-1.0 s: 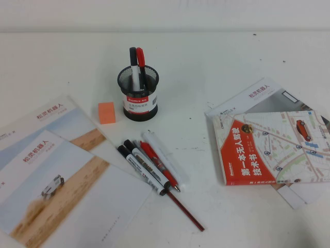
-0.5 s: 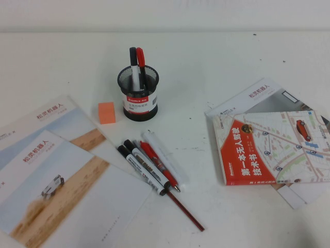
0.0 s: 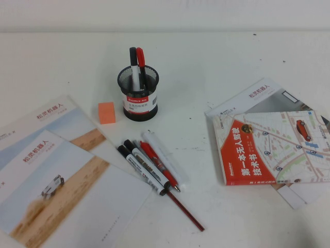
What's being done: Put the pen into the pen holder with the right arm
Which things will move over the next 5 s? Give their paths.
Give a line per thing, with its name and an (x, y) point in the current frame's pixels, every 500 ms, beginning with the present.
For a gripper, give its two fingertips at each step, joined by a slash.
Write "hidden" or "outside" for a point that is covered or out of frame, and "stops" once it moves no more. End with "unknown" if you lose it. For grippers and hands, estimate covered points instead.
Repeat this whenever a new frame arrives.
white translucent pen: (164, 157) (164, 157) (164, 157) (164, 157) (164, 157) (164, 157) (164, 157) (158, 144) (144, 111) (131, 77) (130, 48)
robot's right gripper: outside outside outside outside (324, 149)/(324, 149) (224, 151)/(224, 151) (170, 155)/(183, 143) (163, 161)/(175, 151) (165, 158)/(169, 154) (124, 89)/(130, 86) (123, 42)/(129, 40)

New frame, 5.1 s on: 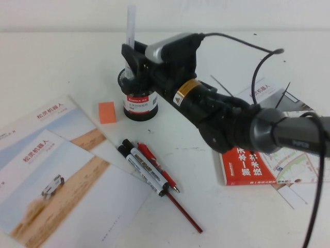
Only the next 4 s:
white translucent pen: (130, 42) (134, 66) (130, 84) stops
robot's right gripper: (125, 49)/(131, 47) (132, 58)/(146, 53) (152, 24)/(153, 23) (235, 80)/(235, 80) (322, 158)/(322, 158) outside outside outside outside

